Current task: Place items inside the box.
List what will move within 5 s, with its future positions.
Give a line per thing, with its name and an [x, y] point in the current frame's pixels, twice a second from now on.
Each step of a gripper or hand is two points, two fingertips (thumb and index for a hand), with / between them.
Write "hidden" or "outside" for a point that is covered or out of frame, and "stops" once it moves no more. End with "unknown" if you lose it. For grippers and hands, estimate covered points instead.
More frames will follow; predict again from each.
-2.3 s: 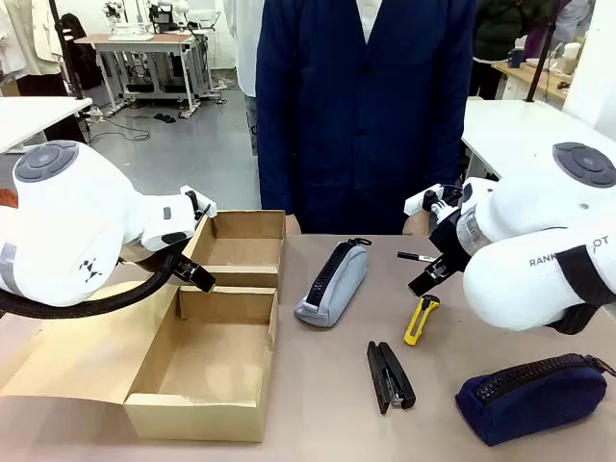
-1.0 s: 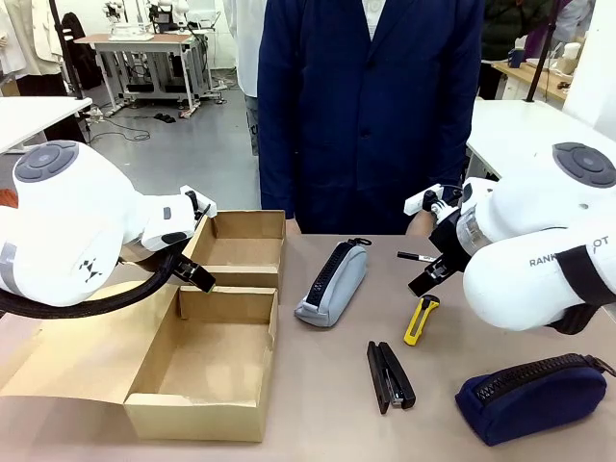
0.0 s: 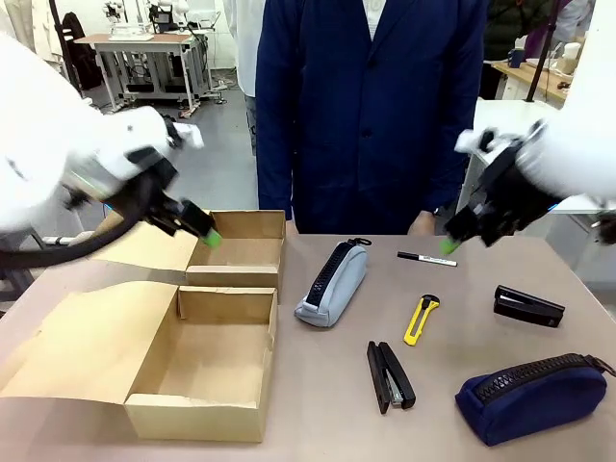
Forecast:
small black stapler: [528, 306] [528, 306] [528, 306] [528, 306] [528, 306] [482, 277] [425, 241] [367, 205] [296, 196] [235, 230] [227, 250]
hand on the left: [299, 249]/[292, 264] [299, 249]/[292, 264] [299, 249]/[291, 264] [298, 250]/[291, 264] [298, 250]/[290, 265] [305, 233]/[301, 251] [315, 211]/[316, 235] [324, 189]/[330, 218] [298, 193]/[293, 218] [244, 233]/[221, 245] [236, 255]/[215, 263]
hand on the right: [408, 239]/[414, 255] [406, 239]/[412, 255] [408, 238]/[414, 255] [429, 236]/[435, 253] [450, 234]/[456, 251] [425, 215]/[430, 235] [388, 192]/[392, 217] [351, 169]/[355, 198] [339, 168]/[341, 193] [372, 206]/[374, 220] [394, 233]/[400, 248]
robot's left gripper: [215, 239]/[179, 229] [40, 195]/[20, 213] outside outside stops
robot's right gripper: [486, 244]/[444, 248] outside outside outside outside outside outside outside outside outside [611, 338]/outside

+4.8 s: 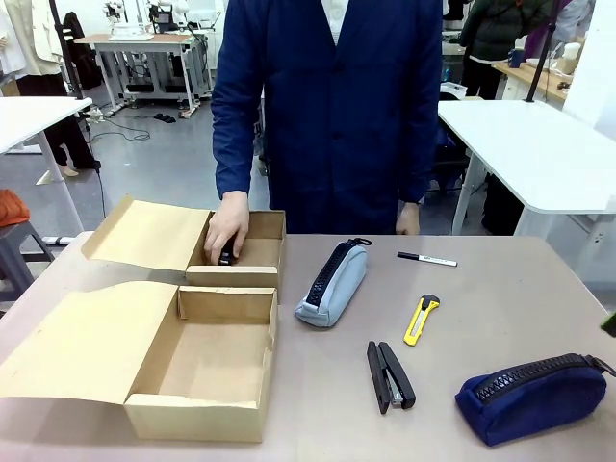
yellow utility knife: [421, 320] [421, 320] [421, 320] [421, 320] [421, 320] [421, 320] [420, 319] [419, 318] [402, 290] [362, 222] [300, 199]
navy blue pencil case: [532, 398] [532, 398] [532, 398] [532, 398] [532, 397] [529, 394] [530, 382] [550, 366] [569, 354] [588, 346] [527, 341]
hand on the left: [236, 255]/[215, 263] outside outside outside outside outside [299, 248]/[291, 263] outside outside outside [297, 197]/[300, 214]
hand on the right: [398, 232]/[403, 247] [388, 234]/[394, 249] [381, 236]/[388, 251] [387, 237]/[393, 253] [390, 236]/[396, 251] [390, 232]/[395, 246] [391, 221]/[390, 233] [399, 266]/[404, 289] [392, 267]/[398, 295] [362, 202]/[364, 223] [358, 188]/[360, 201]
robot's right gripper: [613, 330]/outside [575, 347]/outside [518, 336]/[568, 380] [517, 341]/[554, 381] [520, 358]/[550, 396] [525, 377]/[545, 402] [530, 376]/[536, 385] [542, 381]/[542, 381] outside outside [580, 344]/[580, 344]

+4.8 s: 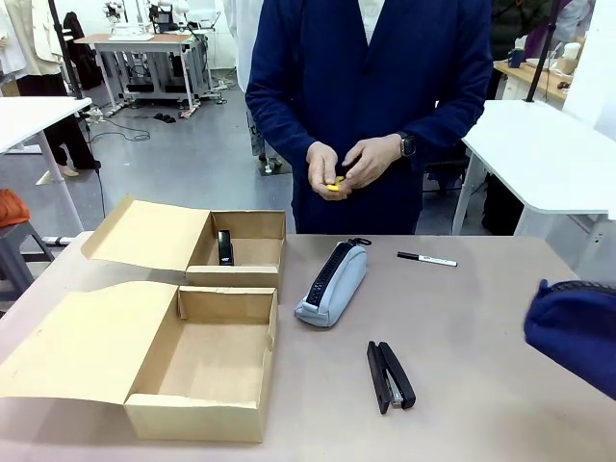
yellow utility knife: [338, 181] [243, 225] [214, 253] [214, 256] hidden hidden hidden hidden hidden hidden [214, 256]
navy blue pencil case: [599, 342] [421, 339] [359, 334] [255, 332] [237, 345] [226, 347] [229, 340] [230, 357] [231, 363] stops
hand on the left: [330, 182]/[344, 196] [248, 220]/[236, 240] [221, 239]/[218, 251] [234, 240]/[217, 256] outside outside outside outside outside outside outside
hand on the right: [345, 163]/[344, 180] [379, 226]/[384, 233] outside [400, 239]/[407, 253] [412, 239]/[419, 254] [421, 240]/[426, 255] [392, 239]/[398, 254] outside outside [398, 239]/[405, 253] [408, 216]/[410, 223]
robot's right gripper: outside [424, 337]/[424, 337] [360, 332]/[360, 332] [265, 324]/[265, 324] [225, 343]/[225, 343] [224, 342]/[224, 342] [227, 332]/[227, 332] [229, 361]/[227, 361] [248, 364]/[213, 364] [258, 353]/[201, 353] [264, 335]/[200, 329]

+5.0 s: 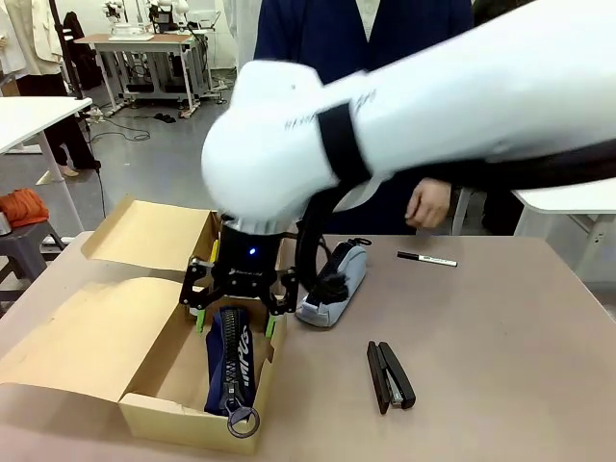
white marker with black cap: [427, 259] [427, 259] [364, 202] [359, 198] [270, 230] [247, 244] [264, 251] [274, 254] stops
hand on the left: outside outside outside outside [261, 236]/[254, 248] [262, 236]/[250, 250] [294, 202]/[292, 214] [298, 227]/[292, 241] outside outside outside
hand on the right: [408, 216]/[410, 223] [421, 245]/[423, 261] [372, 196]/[370, 205] [372, 192]/[369, 202] outside [414, 238]/[421, 253] [408, 238]/[415, 253] [401, 235]/[408, 251] [398, 232]/[405, 248] [399, 239]/[406, 255] [400, 240]/[407, 255]
robot's right gripper: [264, 335]/[200, 329] [266, 336]/[199, 330] [292, 339]/[221, 329] [304, 338]/[234, 327] [322, 323]/[255, 300] [450, 282]/[423, 219] [602, 250]/outside [611, 345]/outside [613, 318]/outside stops

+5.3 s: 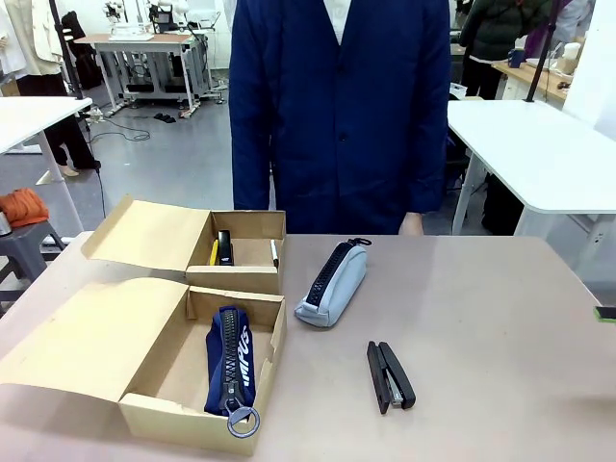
light gray pencil case: [333, 284] [333, 284] [333, 284] [333, 287] [346, 237] [246, 214] [245, 244] [252, 246] stops
hand on the left: outside [300, 235]/[293, 252] [349, 218]/[345, 233] [350, 274]/[336, 285] [338, 223]/[334, 246] [255, 187]/[253, 210] [269, 238]/[264, 250] [279, 240]/[271, 253] [272, 242]/[266, 257] [260, 191]/[260, 205] outside
hand on the right: [400, 239]/[407, 254] [409, 238]/[416, 253] outside [424, 241]/[430, 256] [422, 241]/[427, 256] [419, 241]/[424, 256] outside outside outside outside outside
robot's right gripper: [598, 313]/outside [485, 303]/[463, 265] [438, 339]/[395, 325] [577, 278]/[562, 226] outside [561, 302]/[539, 259] [399, 395]/[346, 387] [399, 375]/[348, 376] [413, 370]/[360, 374] [423, 376]/[370, 382] [406, 379]/[376, 382]

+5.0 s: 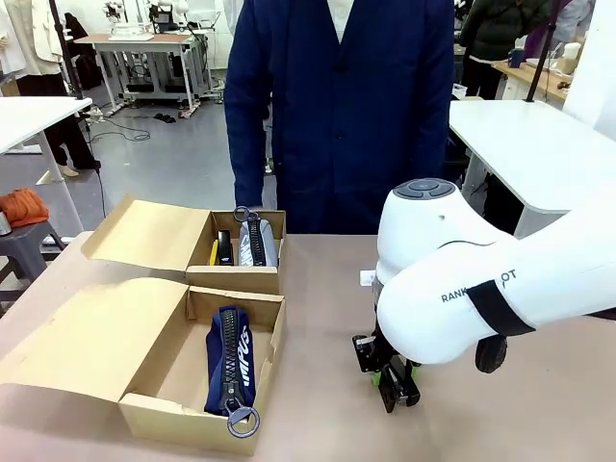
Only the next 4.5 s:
black and silver stapler: [394, 376] [395, 361] [397, 345] [378, 329] [331, 310] [324, 299] [362, 303] [376, 316] [390, 328] [404, 341]
small cardboard box with lid: [194, 244] [194, 244] [194, 244] [194, 244] [194, 244] [194, 243] [199, 243] [212, 246] [224, 248] [237, 251]
hand on the left: outside outside outside outside outside [205, 190]/[197, 205] [198, 179]/[194, 202] [227, 190]/[221, 206] [257, 200]/[249, 210] [287, 211]/[276, 215]
hand on the right: outside outside outside [358, 233]/[361, 249] [271, 216]/[265, 235] [198, 213]/[186, 240] [178, 228]/[167, 262] [210, 237]/[204, 261] [242, 247]/[242, 260] [274, 256]/[279, 260]
robot's right gripper: [406, 379]/[376, 382] [399, 379]/[378, 381] [399, 360]/[378, 356] [403, 354]/[380, 343] [370, 336]/[347, 326] [308, 297]/[284, 293] [392, 327]/[367, 317] [392, 327]/[367, 317] [392, 327]/[367, 317] [411, 348]/[386, 337]

